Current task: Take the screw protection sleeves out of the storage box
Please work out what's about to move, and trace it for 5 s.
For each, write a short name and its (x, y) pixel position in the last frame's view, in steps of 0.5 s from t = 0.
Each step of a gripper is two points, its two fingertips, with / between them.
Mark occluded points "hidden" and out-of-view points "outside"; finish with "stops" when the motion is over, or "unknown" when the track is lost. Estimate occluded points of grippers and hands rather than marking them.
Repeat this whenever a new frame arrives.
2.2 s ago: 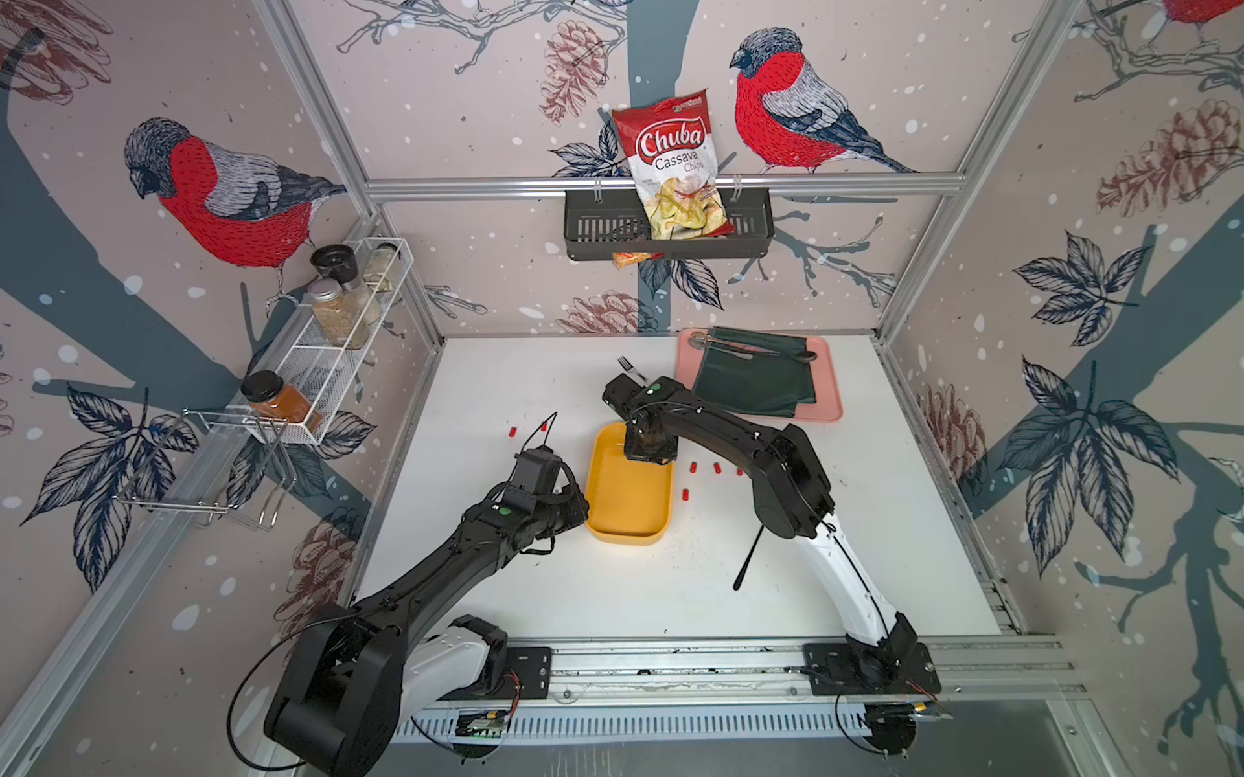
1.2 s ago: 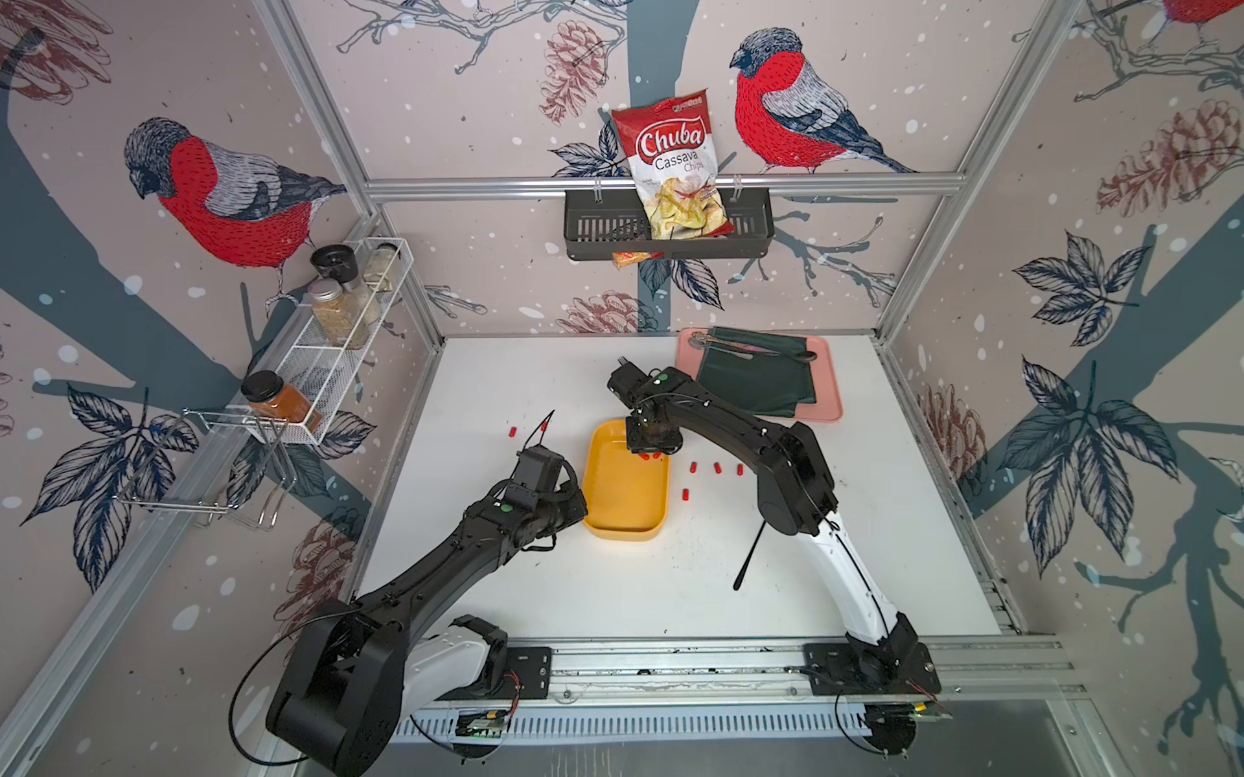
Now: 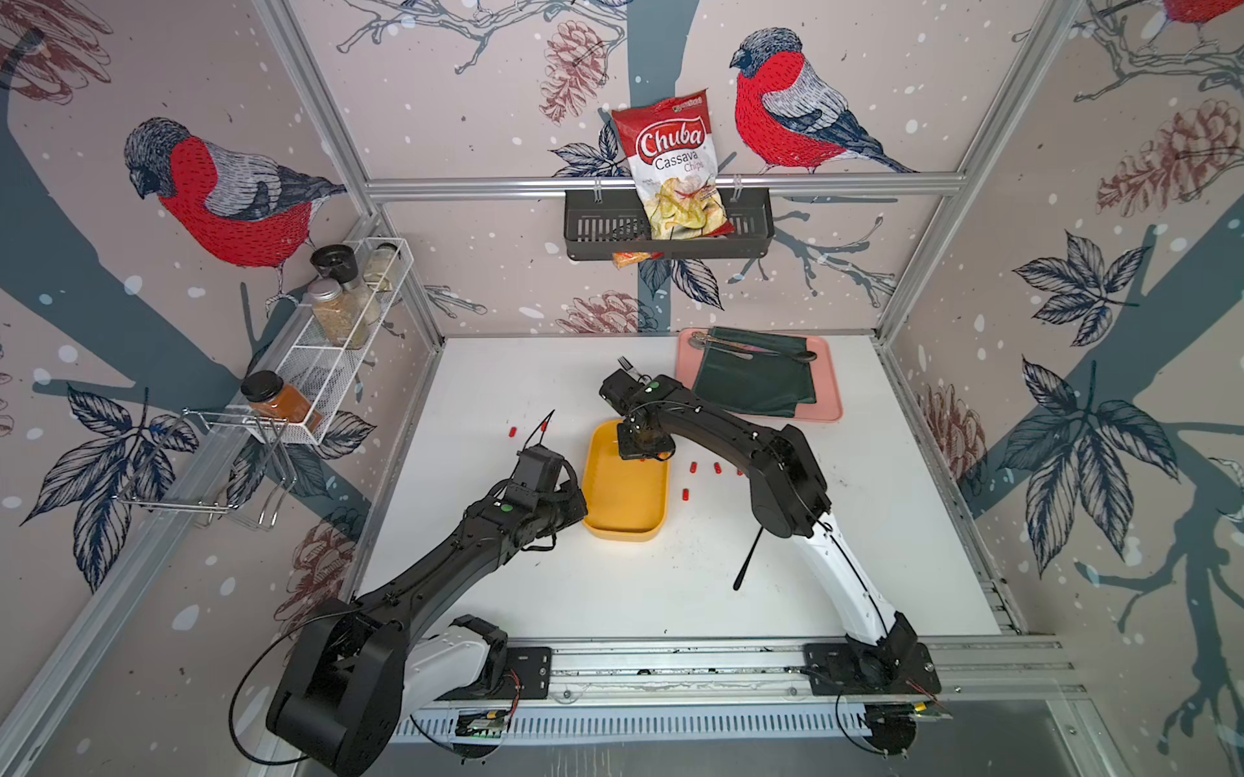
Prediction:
robot's right gripper: (638, 454)/(641, 454) (727, 464)/(730, 464) (701, 464)/(703, 464) (697, 467)/(708, 468) (697, 453)/(712, 456) (628, 437)/(646, 442) (645, 452)/(663, 457) (652, 454)/(667, 458) (655, 457)/(668, 460) (657, 452)/(659, 453) (689, 448)/(691, 449)

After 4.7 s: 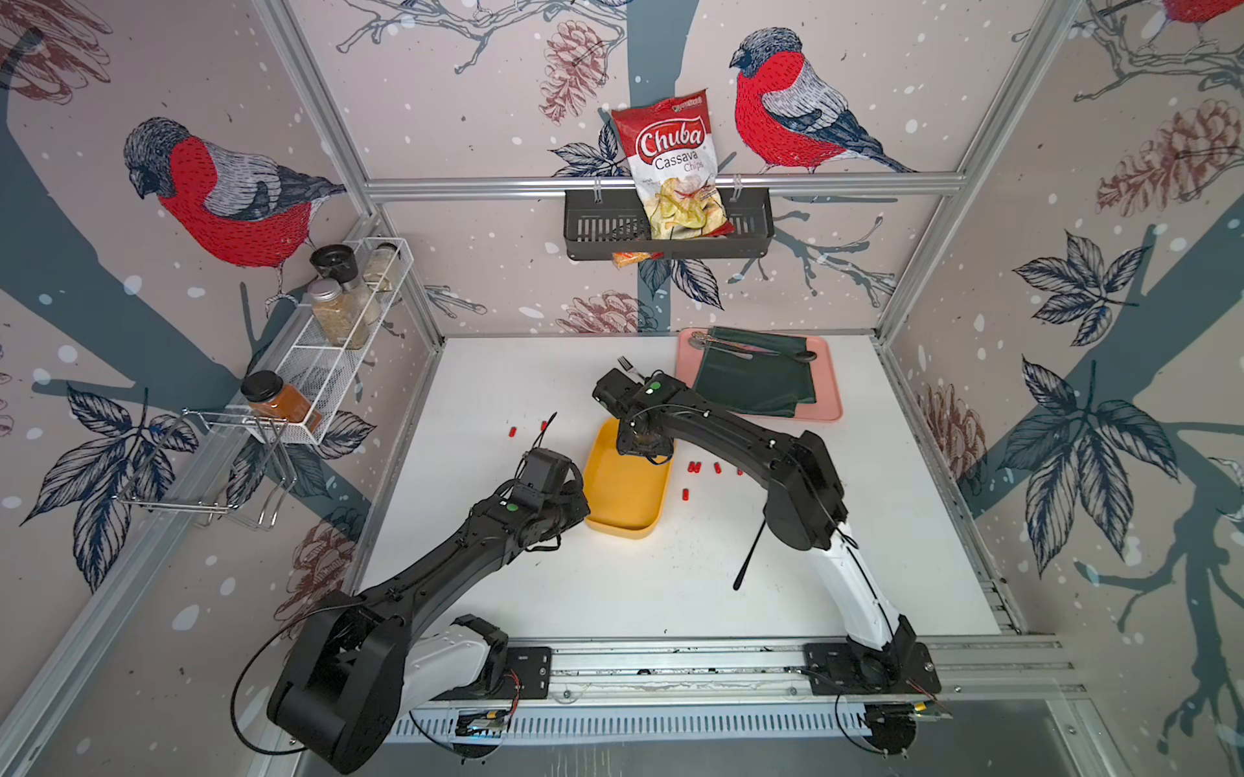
robot's left gripper: (579, 507)/(581, 506) (585, 508)/(589, 506) (577, 510)/(589, 502) (576, 503)/(587, 496) (575, 500)/(587, 492) (599, 463)/(614, 459) (633, 463)/(647, 461) (632, 453)/(646, 451) (641, 448)/(653, 445) (641, 447)/(652, 443) (645, 438)/(647, 437)
robot's right gripper: (644, 447)/(647, 447) (721, 457)/(723, 458) (724, 467)/(726, 467) (726, 473)/(732, 473) (722, 467)/(736, 468) (702, 452)/(715, 454) (676, 461)/(687, 463) (671, 461)/(682, 463) stops

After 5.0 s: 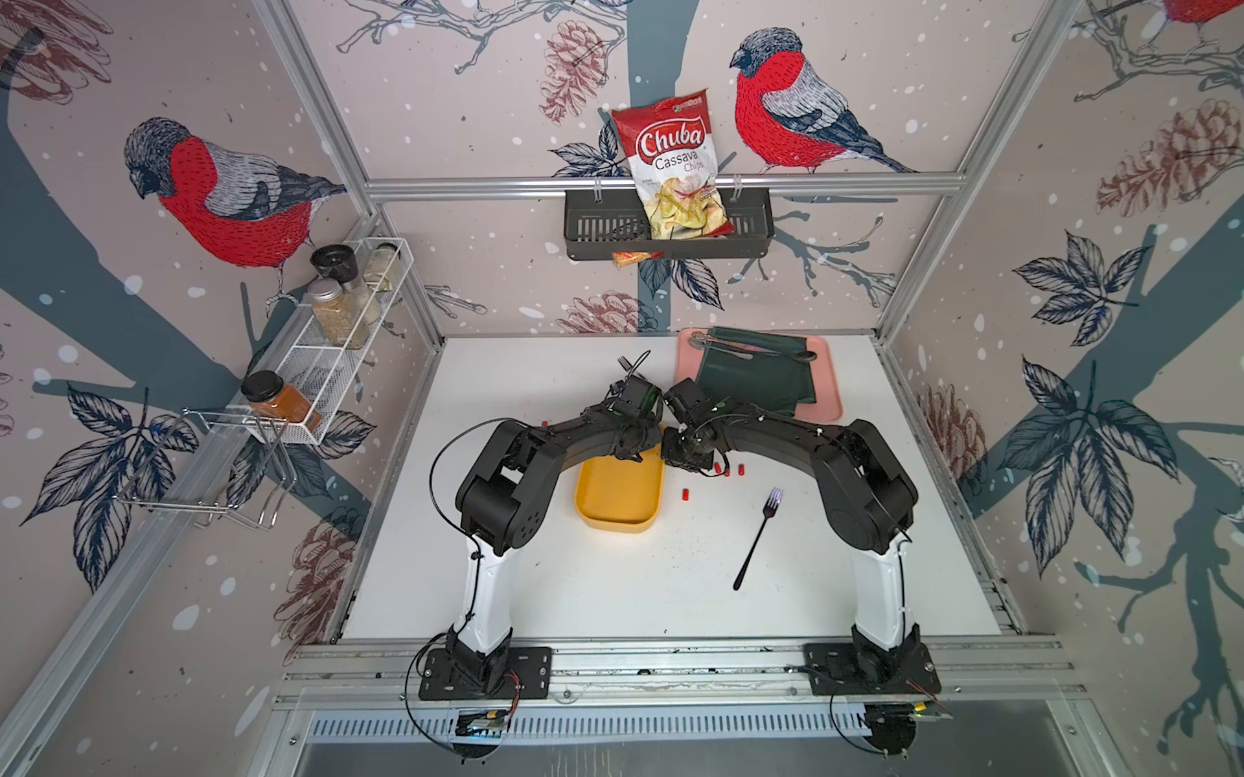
robot's left gripper: (645, 438)/(647, 437) (645, 436)/(645, 436) (620, 424)/(620, 424) (526, 434)/(526, 434) (518, 420)/(518, 420) (531, 424)/(531, 424) (530, 425)/(533, 425) (528, 408)/(535, 409) (629, 419)/(638, 420) (628, 432)/(637, 434) (630, 431)/(639, 434)

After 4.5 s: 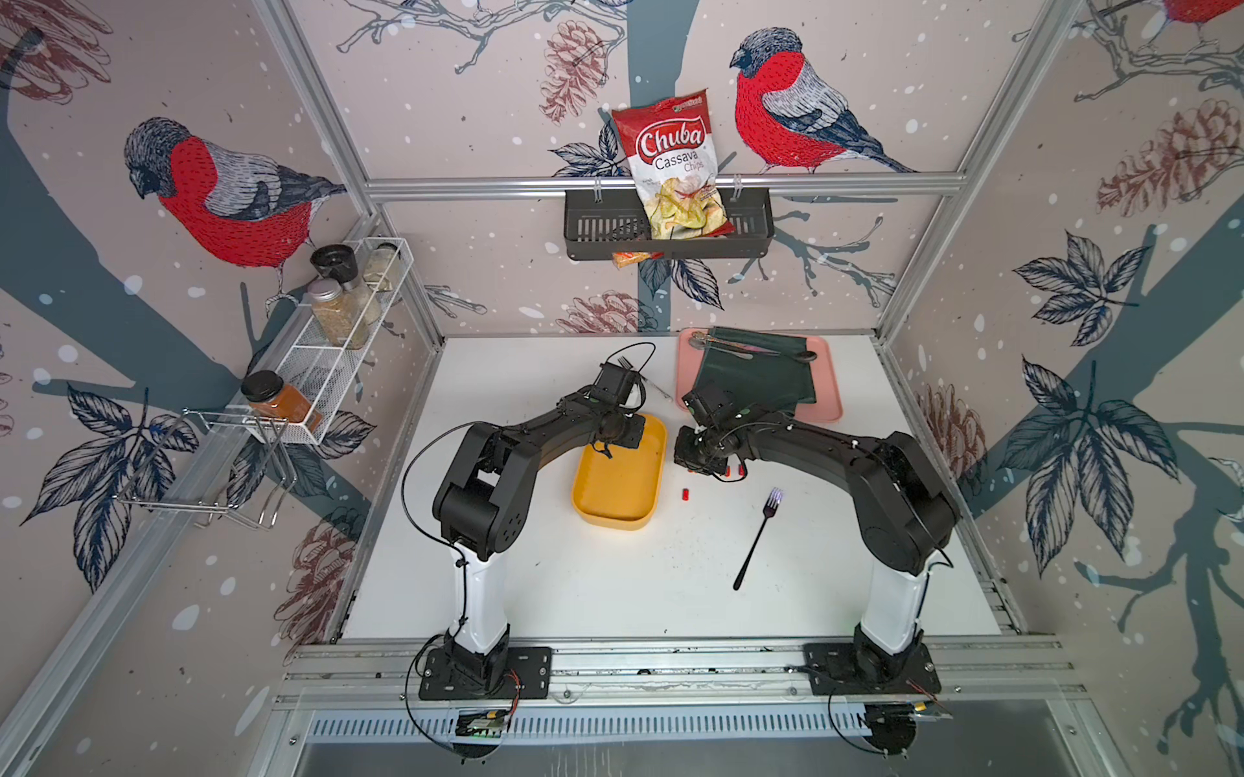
robot's left gripper: (627, 431)/(637, 434) (630, 431)/(639, 434) (637, 432)/(638, 432) (603, 405)/(603, 405) (553, 412)/(553, 412) (560, 422)/(560, 422) (558, 421)/(563, 420) (558, 418)/(565, 416) (561, 417)/(562, 417) (560, 420)/(560, 420) (555, 422)/(571, 420)

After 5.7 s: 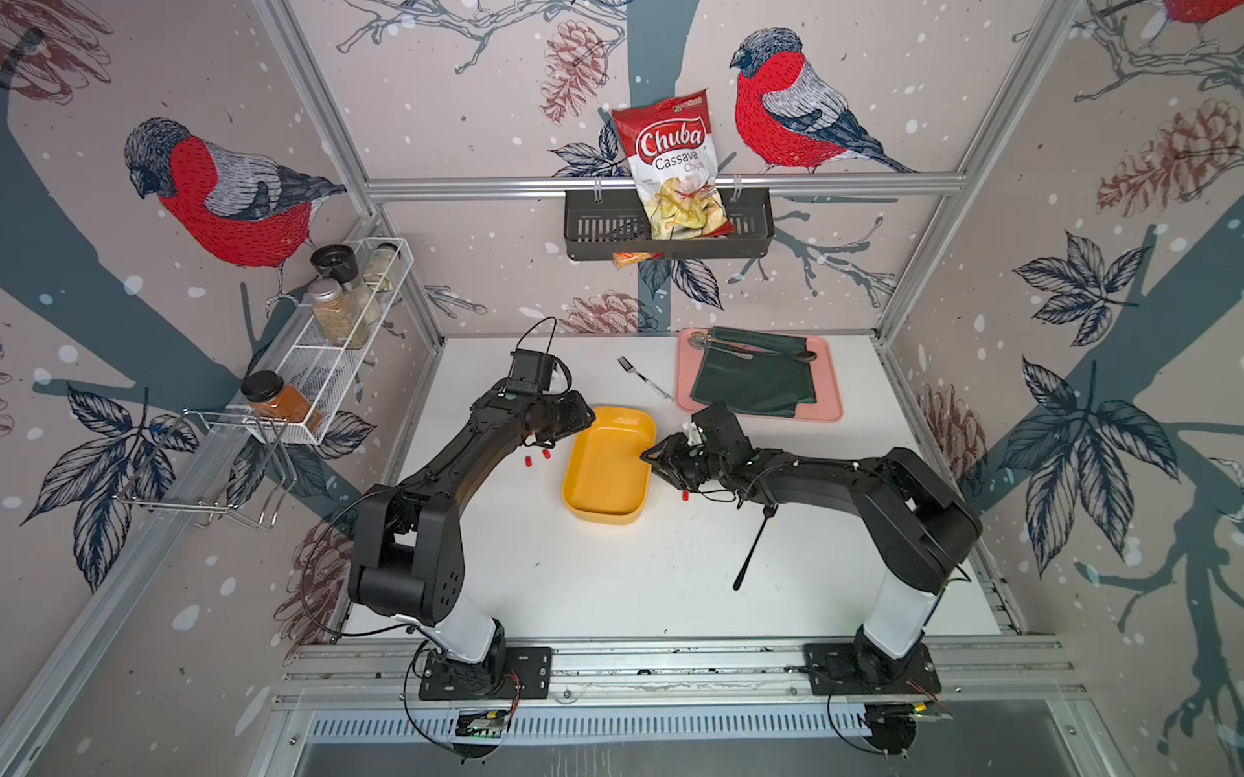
yellow storage box: (610, 462) (586, 465) (577, 466) (577, 466) (577, 466) (578, 465) (579, 462) (597, 458) stops
red screw sleeve 4: hidden hidden hidden hidden hidden (555, 482) (544, 497) (568, 494) (587, 486) stops
robot's left gripper: (578, 423)/(594, 416) (600, 430)/(615, 421) (609, 435)/(622, 424) (615, 441)/(627, 429) (614, 443)/(625, 431) (549, 423)/(568, 416) (507, 466)/(514, 465) (548, 481)/(556, 479) (545, 474)/(564, 469) (548, 493)/(564, 490) (551, 451)/(569, 447)
robot's right gripper: (641, 456)/(650, 468) (618, 440)/(620, 453) (623, 438)/(623, 450) (622, 440)/(620, 449) (622, 440)/(620, 449) (605, 422)/(612, 432) (638, 476)/(647, 483) (643, 478)/(654, 485) (646, 459)/(659, 466) (641, 447)/(655, 454) (643, 421)/(661, 427)

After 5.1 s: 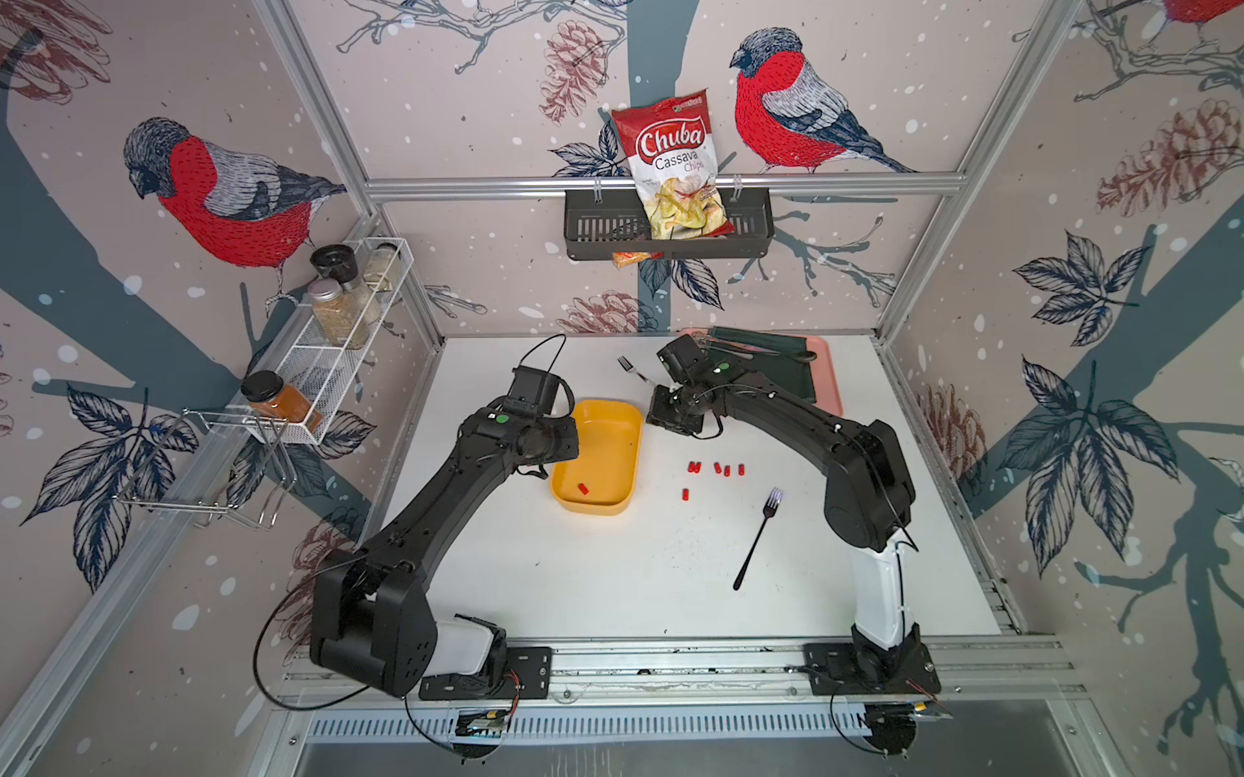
robot's left gripper: (557, 447)/(575, 443) (589, 481)/(607, 477) (582, 491)/(600, 486) (583, 499)/(596, 496) (596, 479)/(596, 479) (582, 479)/(595, 475) (570, 491)/(585, 486) (578, 495)/(587, 493) (586, 483)/(586, 483) (587, 475)/(588, 475) (555, 451)/(555, 451)
robot's right gripper: (648, 420)/(666, 426) (663, 437)/(680, 441) (668, 454)/(685, 458) stops

